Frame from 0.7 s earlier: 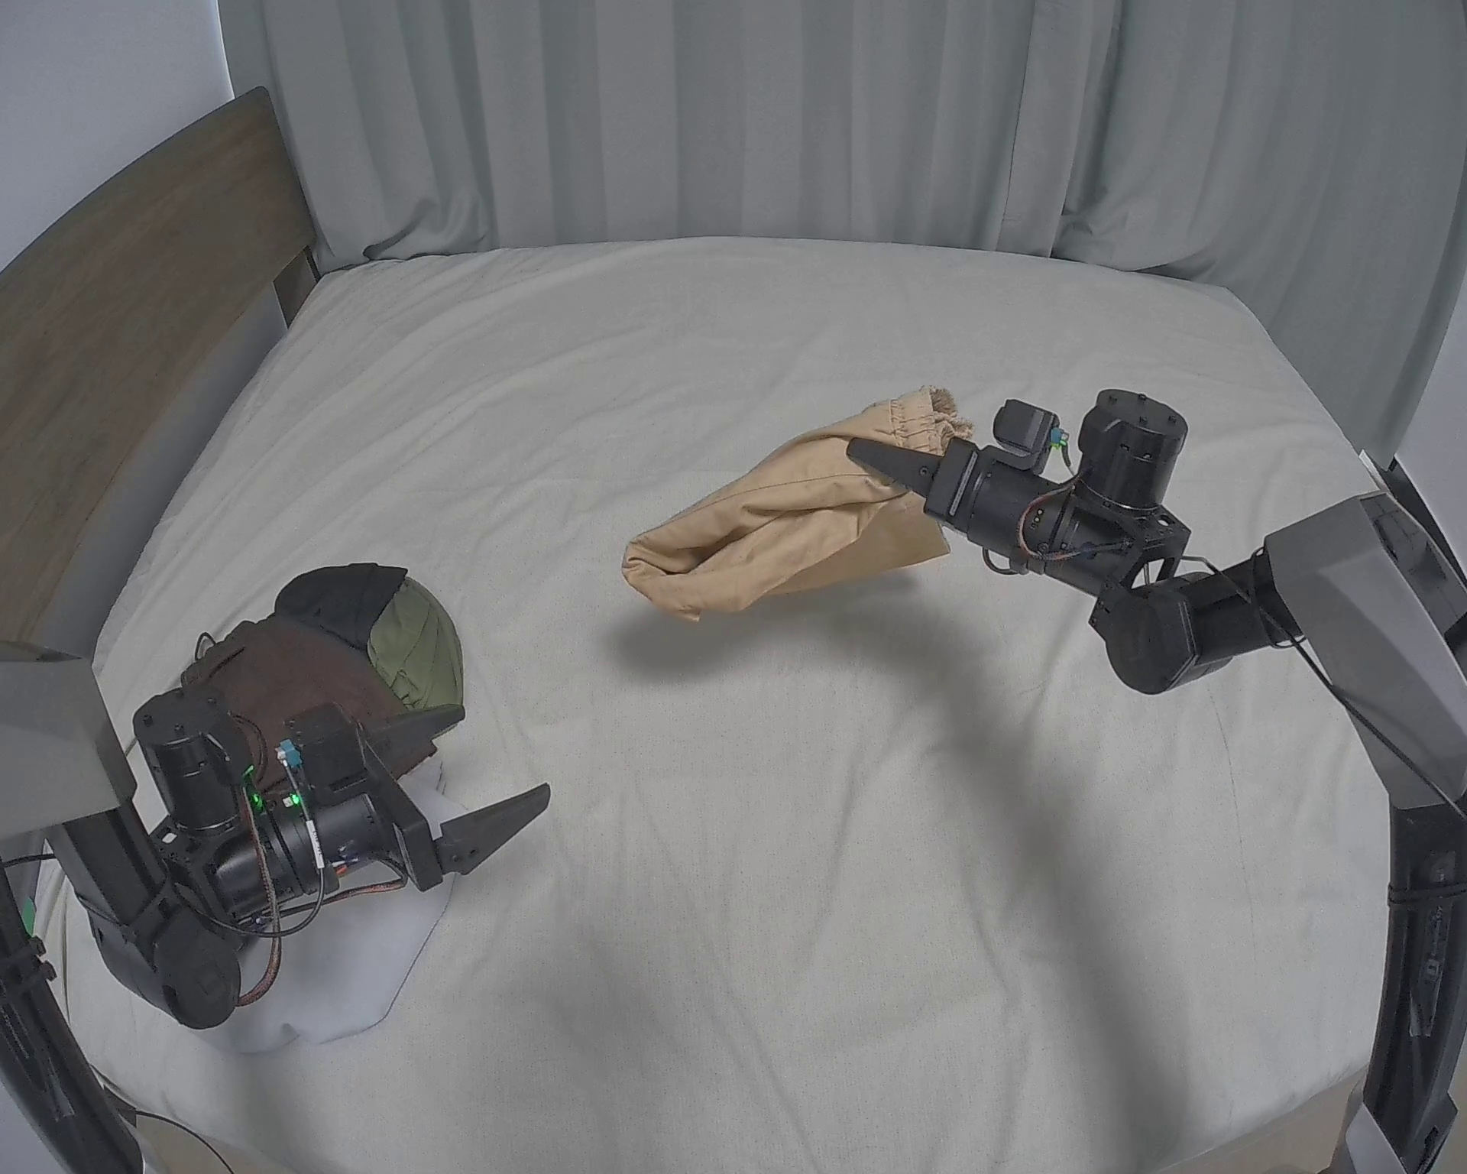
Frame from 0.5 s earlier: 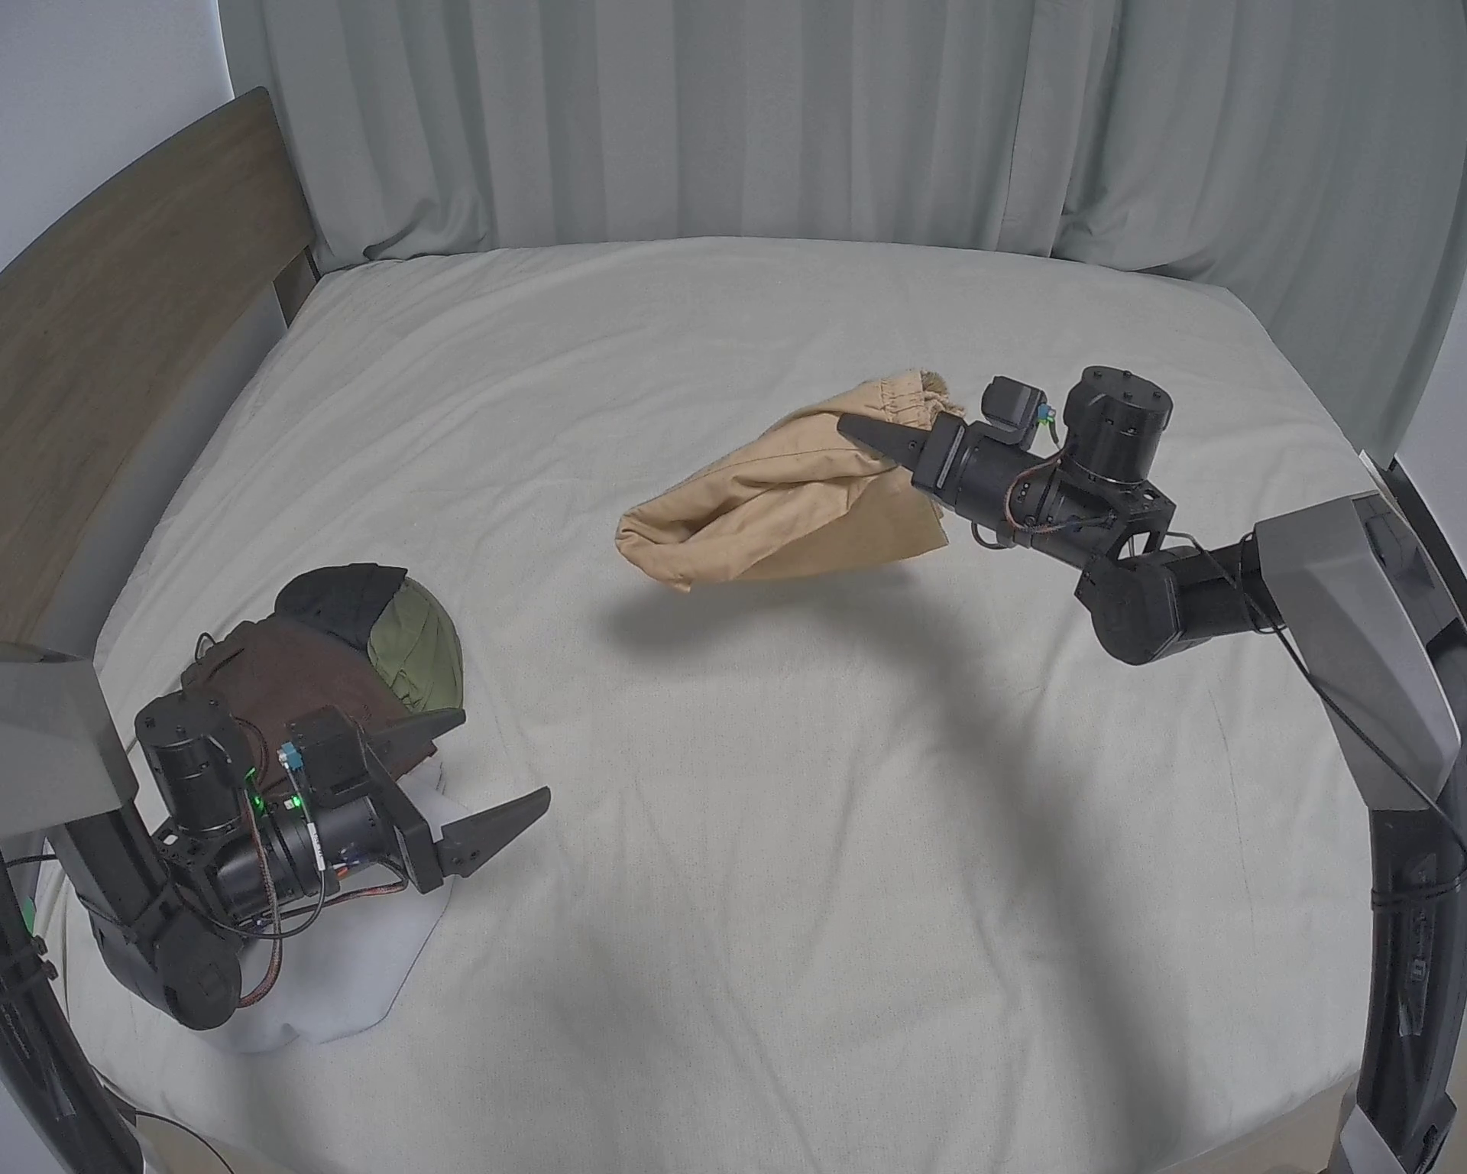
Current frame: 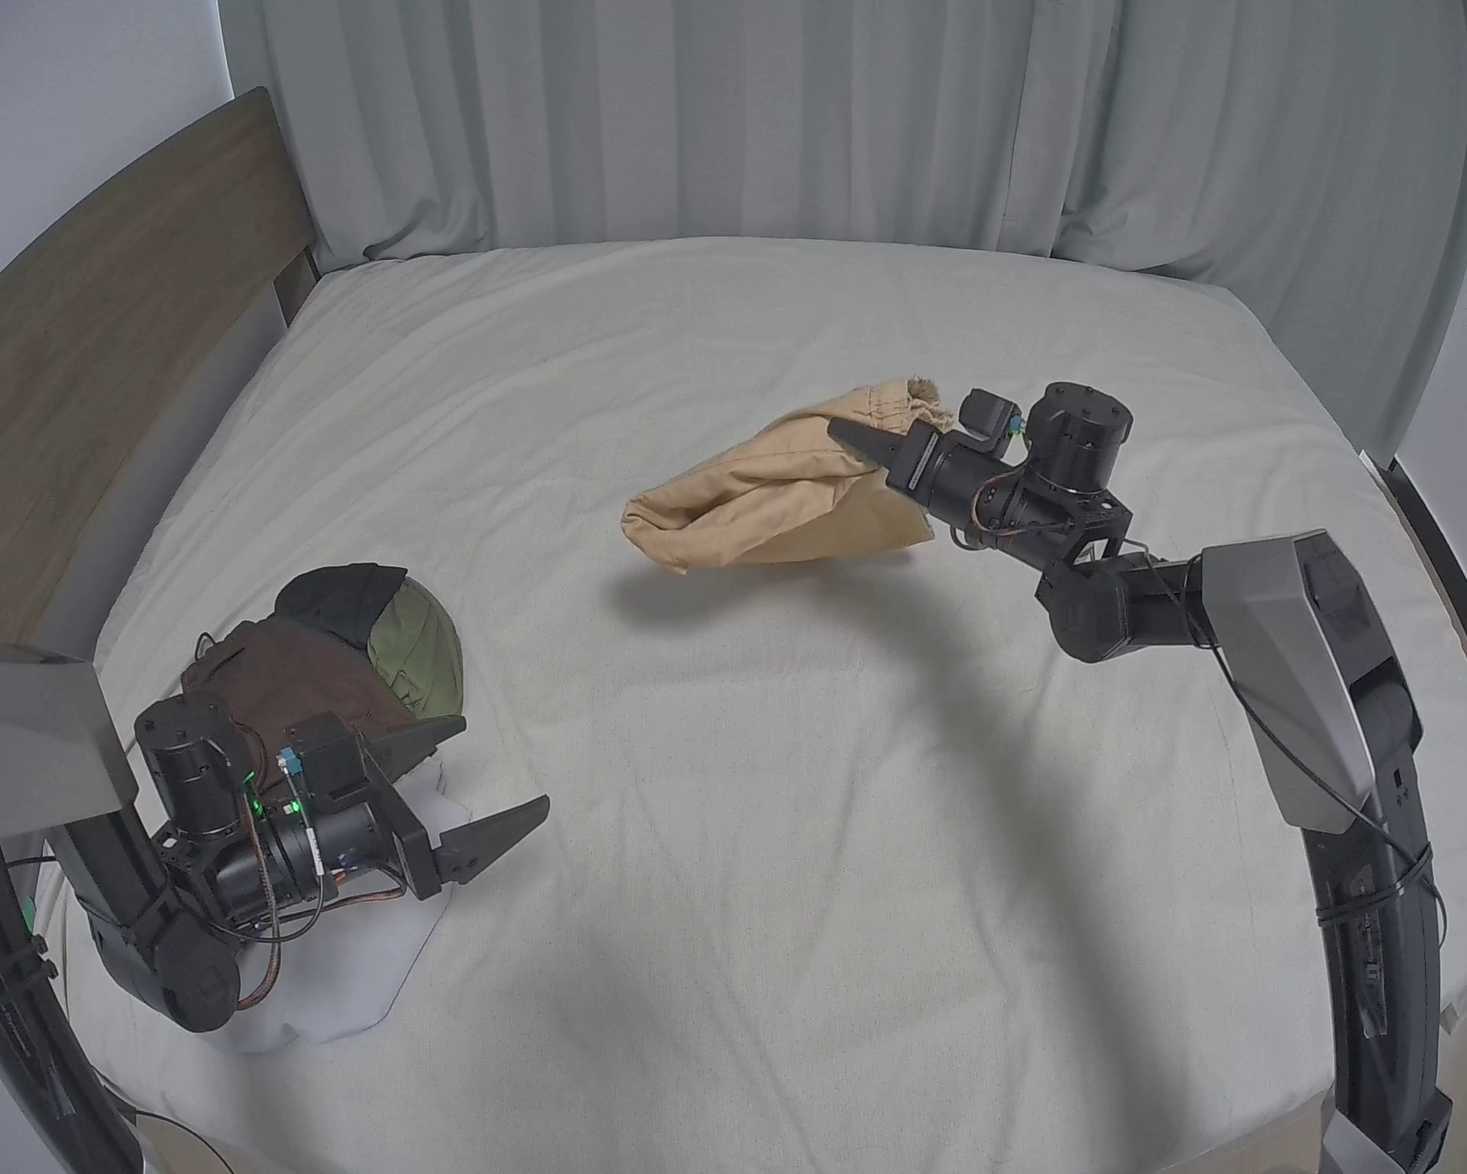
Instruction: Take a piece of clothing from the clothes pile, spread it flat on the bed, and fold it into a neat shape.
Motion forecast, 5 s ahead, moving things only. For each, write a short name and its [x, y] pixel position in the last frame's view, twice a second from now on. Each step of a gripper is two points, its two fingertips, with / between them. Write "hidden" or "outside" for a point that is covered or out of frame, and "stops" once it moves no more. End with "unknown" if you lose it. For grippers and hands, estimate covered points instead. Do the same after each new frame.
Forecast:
tan shorts: [793, 486] [788, 556] [785, 615] [790, 630] [788, 639] [782, 644] [785, 650] stops
robot's left gripper: [465, 727]/[545, 805] [467, 730]/[545, 808] [468, 733]/[546, 812] [469, 733]/[547, 811] [471, 730]/[549, 809] [471, 732]/[549, 811] [473, 731]/[551, 811] [470, 731]/[548, 810] [470, 729]/[549, 809] [446, 671]/[526, 782] [303, 687]/[378, 891]
robot's right gripper: [835, 424]/[844, 429] [839, 541]/[848, 546] [860, 628]/[870, 631] [837, 657]/[883, 667] [874, 628]/[925, 642] [847, 590]/[900, 603] [846, 582]/[901, 591] [801, 675]/[860, 675] [802, 692]/[862, 690] [907, 563]/[978, 538] [1249, 541]/[1300, 463]

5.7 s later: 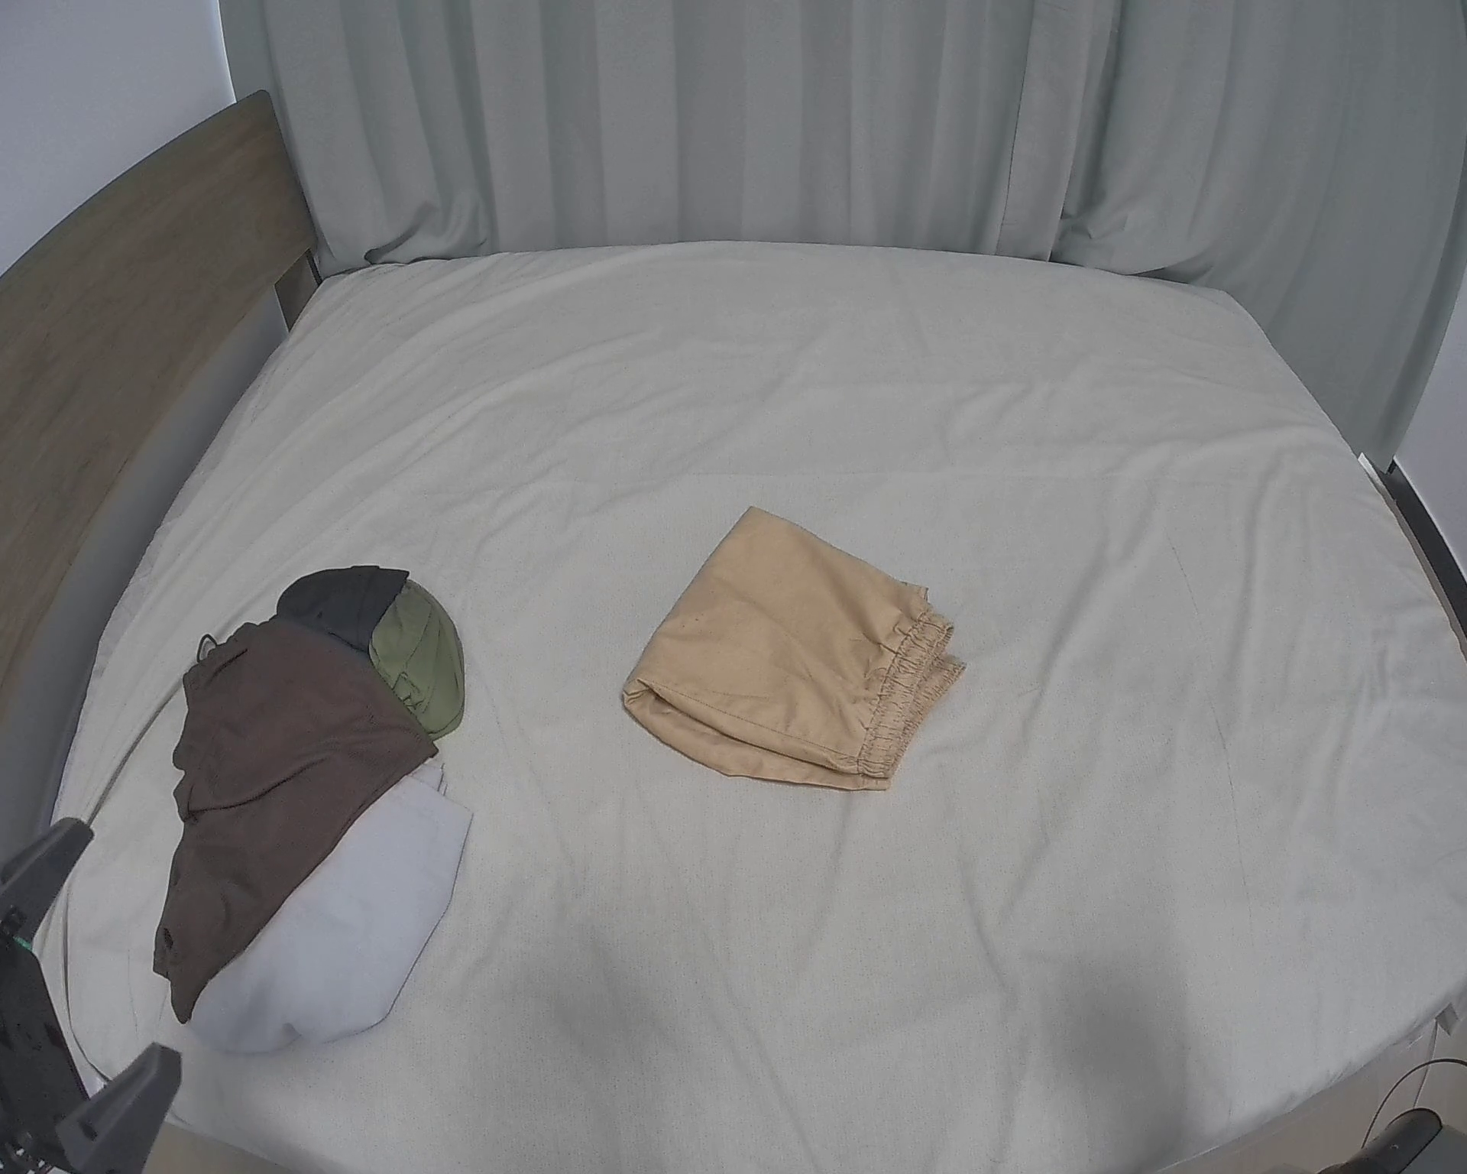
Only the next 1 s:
robot's left gripper: [85, 828]/[163, 1039] [51, 898]/[144, 1110] [60, 940]/[164, 1111]

